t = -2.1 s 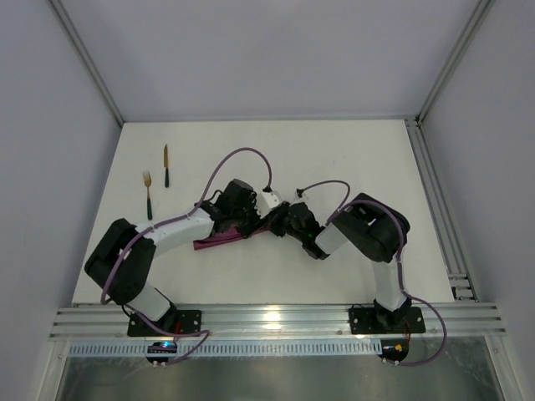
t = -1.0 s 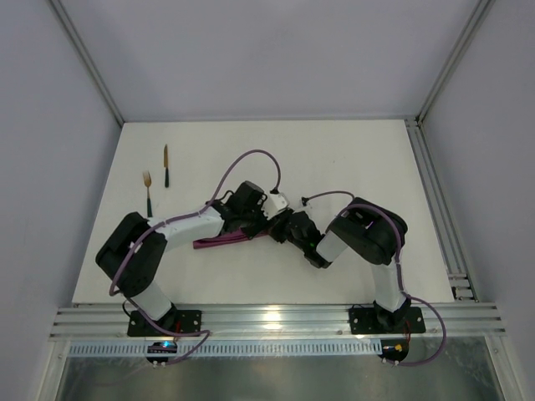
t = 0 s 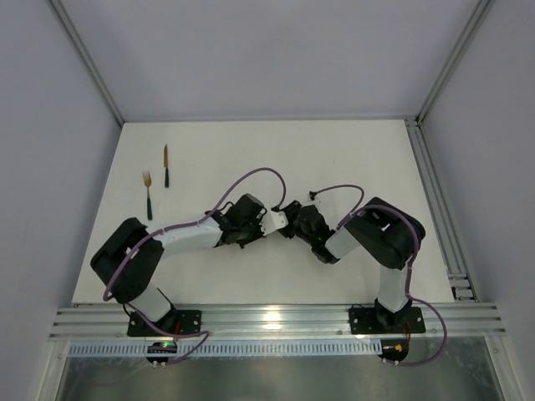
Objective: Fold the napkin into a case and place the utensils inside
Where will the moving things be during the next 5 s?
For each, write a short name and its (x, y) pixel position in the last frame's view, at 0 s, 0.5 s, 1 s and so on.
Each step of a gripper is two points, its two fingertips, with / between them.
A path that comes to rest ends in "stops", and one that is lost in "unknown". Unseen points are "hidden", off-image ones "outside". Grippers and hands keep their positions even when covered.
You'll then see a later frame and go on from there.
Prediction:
purple cloth napkin: (229, 229) (226, 231) (226, 231) (226, 231) (224, 232) (221, 233) (220, 234) (219, 235) (219, 235) (218, 235) (215, 237)
robot's left gripper: (251, 235)/(251, 235) (250, 238)/(250, 239) (250, 239)/(250, 239) (250, 239)/(250, 240) (249, 240)/(249, 240) (246, 243)/(246, 243) (245, 246)/(245, 246) (245, 245)/(245, 245) stops
robot's right gripper: (264, 216)/(268, 220) (262, 219)/(267, 223) (259, 222)/(265, 225) (259, 225)/(265, 227) (262, 226)/(262, 226) (262, 226)/(262, 226) (263, 218)/(269, 220) (253, 231)/(256, 232) (249, 236)/(253, 237) (248, 237)/(253, 240) (241, 235)/(245, 237)

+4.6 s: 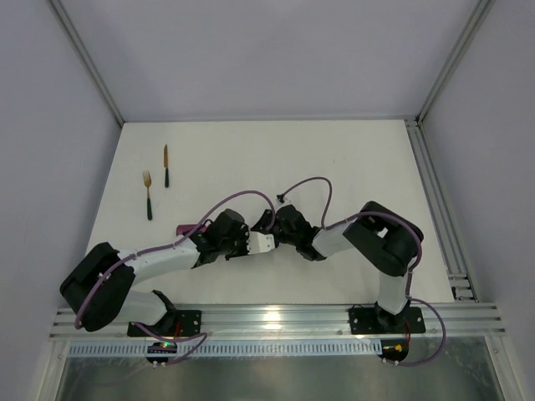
robot's left gripper: (244, 244)/(244, 244) (241, 244)/(241, 244) (243, 230)/(246, 245) (242, 233)/(246, 245) (243, 239)/(243, 239) (240, 241)/(240, 241) stops
robot's right gripper: (244, 236)/(249, 238) (242, 236)/(243, 236) (245, 233)/(245, 233) (246, 233)/(246, 233) (246, 233)/(246, 233) (241, 231)/(245, 233) (245, 233)/(245, 233) (253, 226)/(257, 229) (250, 232)/(255, 235) (242, 237)/(248, 241) (242, 236)/(242, 236)

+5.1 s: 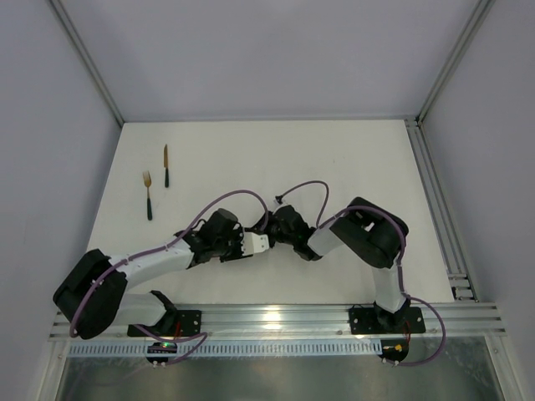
purple cloth napkin: (219, 241) (219, 241) (219, 239) (219, 239) (219, 239) (220, 248) (219, 251) (217, 252) (217, 252) (220, 252) (224, 252)
robot's left gripper: (239, 243)/(240, 252) (246, 228)/(251, 242) (245, 238)/(245, 239) (243, 240)/(243, 240) (242, 240)/(245, 253) (211, 215)/(219, 227) (194, 235)/(201, 248) (195, 247)/(198, 253) (198, 252)/(198, 253) (199, 249)/(200, 250) (202, 246)/(203, 247)
robot's right gripper: (242, 236)/(242, 236) (245, 234)/(245, 234) (246, 232)/(246, 232) (248, 229)/(251, 231) (250, 231)/(250, 231) (252, 237)/(252, 237) (251, 238)/(251, 238) (249, 240)/(249, 240) (247, 241)/(252, 239) (248, 238)/(257, 229) (233, 234)/(240, 222)

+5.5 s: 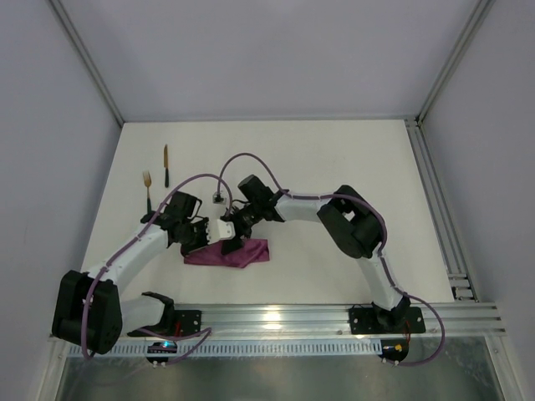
purple cloth napkin: (227, 252) (227, 252) (228, 253) (228, 254) (232, 249) (253, 236) (292, 220) (267, 236) (262, 246) stops
robot's left gripper: (204, 246)/(204, 247) (204, 245)/(204, 246) (205, 243)/(205, 244) (205, 243)/(206, 244) (209, 224)/(211, 232) (201, 211)/(205, 219) (195, 209)/(199, 217) (191, 205)/(196, 213) (191, 204)/(198, 212) (201, 208)/(205, 213) (239, 219)/(241, 224)
robot's right gripper: (223, 253)/(227, 243) (225, 257)/(228, 251) (226, 261)/(228, 254) (228, 262)/(228, 262) (231, 259)/(231, 259) (252, 243)/(252, 243) (301, 218)/(301, 218) (276, 237)/(277, 236) (257, 252)/(269, 233) (235, 285)/(254, 262) (272, 290)/(275, 288)

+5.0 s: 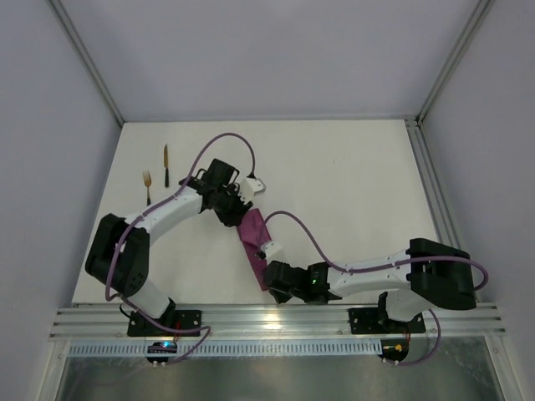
purple cloth napkin: (260, 247) (263, 238) (261, 234) stops
gold fork with dark handle: (148, 195) (148, 195) (148, 195) (148, 195) (150, 195) (152, 197) (214, 187) (270, 234) (285, 255) (289, 257) (290, 257)
robot's left gripper: (237, 219)/(240, 224) (240, 219)/(243, 223) (212, 185)/(223, 195) (137, 187)/(145, 187) (147, 204)/(153, 204) (151, 205)/(151, 205) (189, 186)/(190, 186) (265, 240)/(265, 240) (276, 256)/(276, 256) (277, 250)/(277, 250) (278, 247)/(278, 247)
robot's right gripper: (271, 291)/(274, 288) (279, 273)/(282, 271) (288, 269)/(304, 262) (293, 250)/(318, 240) (294, 247)/(320, 237) (295, 247)/(321, 237) (305, 236)/(331, 232) (327, 220)/(352, 222) (326, 229)/(351, 231) (320, 249)/(331, 251) (312, 268)/(319, 272)

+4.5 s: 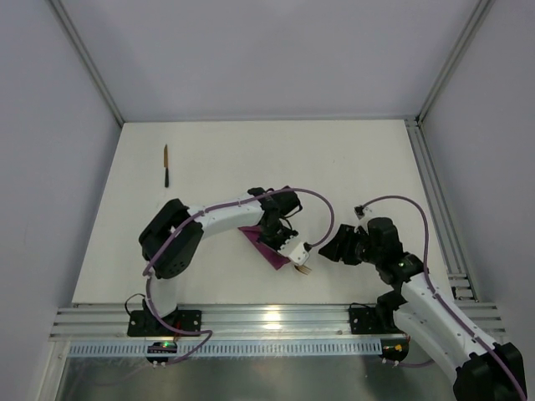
gold fork with dark handle: (289, 257) (290, 257) (290, 256) (292, 254) (293, 251) (293, 247) (281, 239) (271, 233) (271, 231) (266, 231) (266, 231)
robot's left gripper: (277, 249)/(277, 250) (278, 247)/(278, 247) (278, 247)/(278, 247) (282, 240)/(277, 248) (286, 229)/(278, 245) (236, 189)/(241, 198) (230, 205)/(232, 207) (230, 207)/(232, 209) (229, 206)/(231, 209) (226, 205)/(229, 208) (178, 180)/(192, 187)
robot's right gripper: (319, 251)/(330, 253) (312, 268)/(318, 272) (308, 270)/(310, 272) (310, 266)/(310, 266) (311, 262)/(311, 262) (309, 255)/(309, 255) (300, 250)/(300, 250) (290, 242)/(290, 242) (292, 240)/(292, 240) (284, 240)/(284, 240) (274, 228)/(288, 240)

